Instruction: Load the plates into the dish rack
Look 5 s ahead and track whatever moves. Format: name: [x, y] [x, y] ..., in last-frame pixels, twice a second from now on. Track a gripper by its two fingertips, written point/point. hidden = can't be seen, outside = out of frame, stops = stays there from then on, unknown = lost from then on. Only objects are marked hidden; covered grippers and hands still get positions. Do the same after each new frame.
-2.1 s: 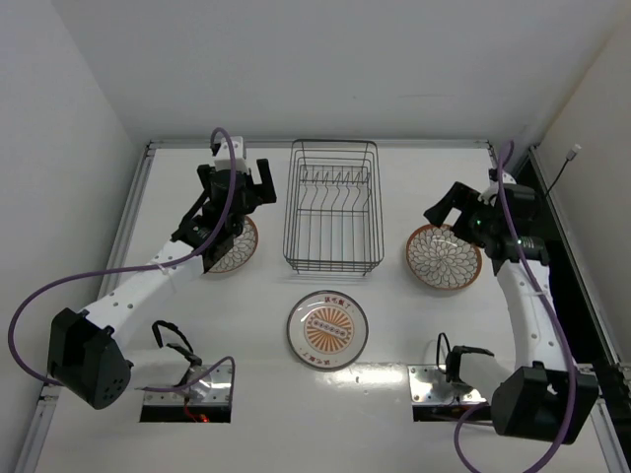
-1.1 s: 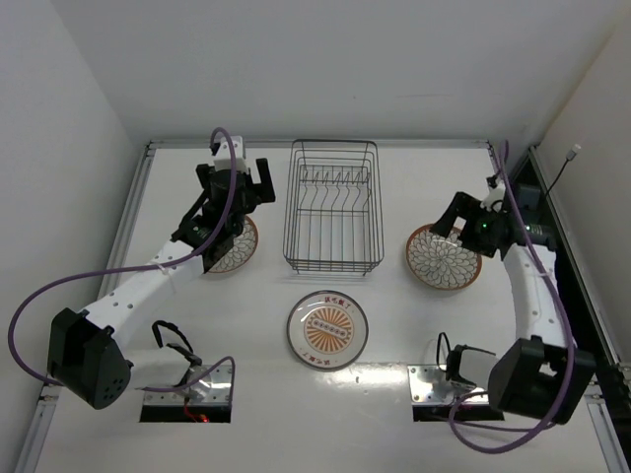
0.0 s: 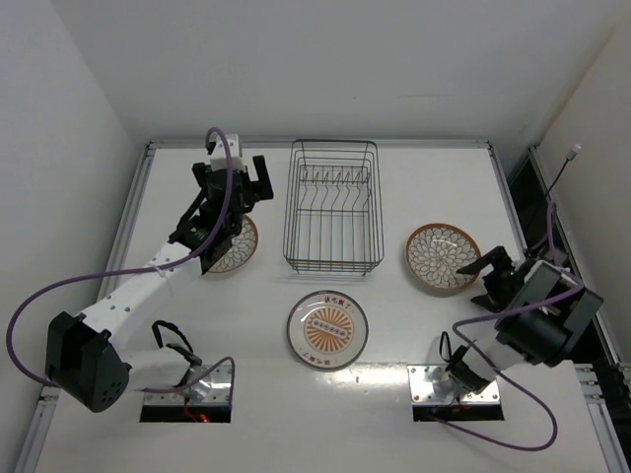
brown-rimmed floral plate: [444, 256] [444, 256] [442, 247] [468, 190] [408, 163] [389, 161] [376, 166] [372, 166] [373, 161] [374, 158] [367, 163]
robot's right gripper: [460, 271]/[472, 296] [462, 265]/[469, 280] [460, 267]/[460, 267] [491, 214]/[491, 214] [441, 167]/[442, 167] [414, 160]/[414, 160] [396, 164]/[397, 164] [390, 164]/[390, 164] [390, 160]/[390, 160] [394, 155]/[395, 155] [385, 161]/[386, 161]

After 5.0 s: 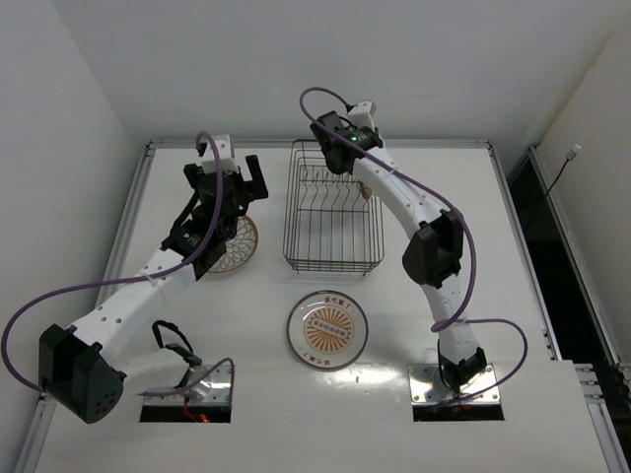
brown-rimmed floral plate: [367, 164] [362, 168] [357, 176] stops
orange sunburst plate: [327, 330] [327, 330] [327, 330] [327, 330] [327, 330] [327, 330] [322, 330] [313, 329] [305, 328] [305, 335] [339, 267]
robot's left gripper: [220, 174]/[258, 169] [220, 174]/[257, 169] [218, 174]/[255, 168] [217, 174]/[254, 168] [214, 173]/[252, 168] [218, 176]/[255, 171] [216, 175]/[254, 171] [207, 179]/[246, 173] [206, 183]/[244, 177] [202, 184]/[241, 177] [201, 186]/[240, 179]
robot's right gripper: [385, 161]/[385, 161] [371, 166]/[373, 166] [354, 182]/[358, 182] [347, 184]/[359, 183] [348, 207]/[386, 206] [364, 284]/[393, 289] [355, 315]/[378, 326] [337, 322]/[345, 327] [329, 333]/[329, 333] [335, 336]/[335, 336] [381, 296]/[381, 296]

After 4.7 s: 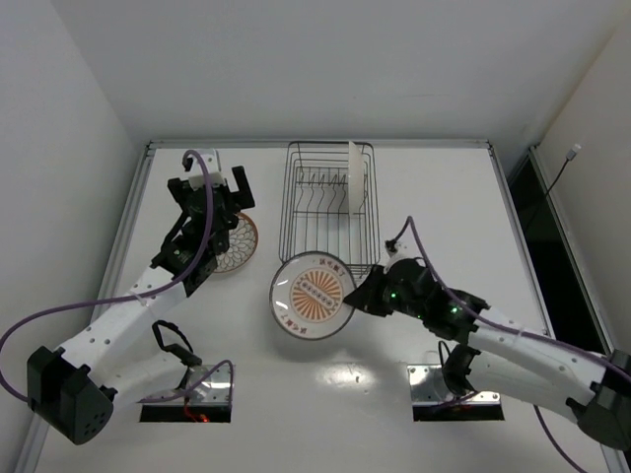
orange sunburst plate: [313, 296] [357, 246] [356, 189] hidden [328, 168] [335, 163] [336, 165] [336, 175] [340, 178] stops
robot's left gripper: [201, 185]/[241, 178] [201, 187]/[240, 180] [201, 187]/[240, 180] [200, 186]/[239, 179] [200, 188]/[239, 180] [200, 188]/[239, 179] [200, 186]/[239, 178] [199, 186]/[238, 178] [203, 188]/[241, 180] [220, 199]/[257, 195] [237, 214]/[270, 216]
robot's right gripper: [346, 302]/[346, 302] [390, 261]/[390, 261] [385, 199]/[385, 199] [354, 182]/[354, 182] [337, 170]/[337, 170] [347, 164]/[347, 164] [339, 164]/[339, 164] [337, 171]/[342, 171] [323, 170]/[354, 166] [336, 191]/[377, 186] [361, 216]/[403, 213]

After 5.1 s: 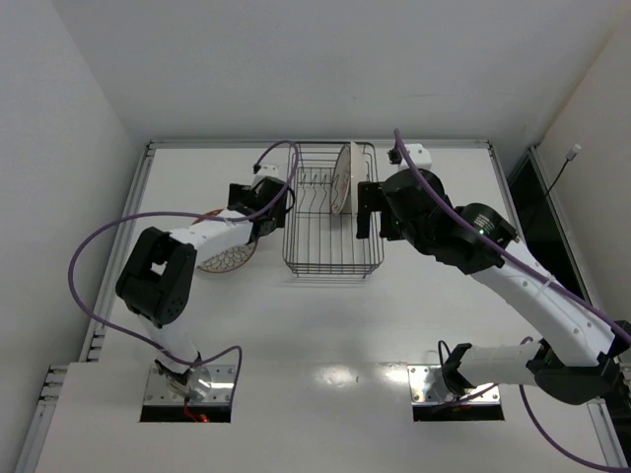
brown-rimmed floral plate: [222, 241] [222, 241] [222, 241] [221, 241] [217, 236] [219, 224] [227, 203] [281, 157] [313, 155] [317, 165] [323, 173]
robot's left gripper: [239, 213]/[271, 215] [242, 231]/[272, 236] [242, 228]/[269, 231] [231, 226]/[256, 226] [232, 230]/[232, 230] [233, 223]/[233, 223] [248, 181]/[249, 181] [293, 129]/[293, 129] [315, 143]/[315, 143] [314, 148]/[314, 148] [321, 156]/[321, 156]
robot's right gripper: [360, 218]/[403, 216] [368, 223]/[411, 222] [374, 223]/[417, 221] [379, 214]/[424, 214] [385, 214]/[430, 214] [410, 230]/[456, 231] [426, 254]/[471, 256] [432, 270]/[474, 276] [426, 266]/[467, 272] [420, 267]/[460, 272] [418, 265]/[458, 271]

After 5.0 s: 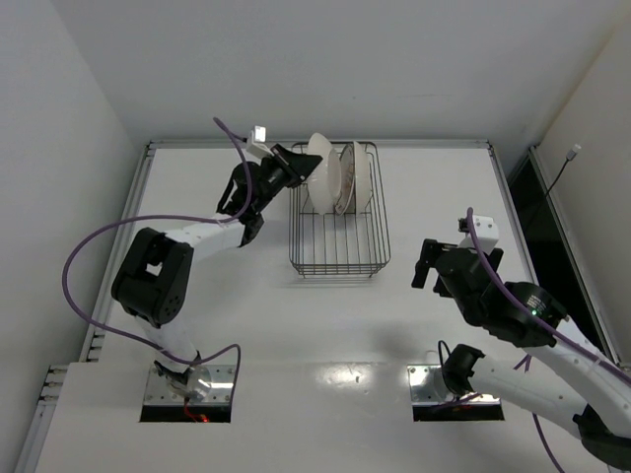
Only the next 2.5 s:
robot's left gripper: [321, 156]/[321, 156] [323, 164]/[323, 163] [327, 162]/[328, 161] [329, 148]/[343, 141] [287, 132]/[311, 131] [264, 161]/[296, 167]
robot's right gripper: [418, 265]/[458, 271] [416, 266]/[456, 271] [415, 266]/[456, 271] [414, 266]/[455, 271] [414, 261]/[455, 265] [439, 242]/[481, 249]

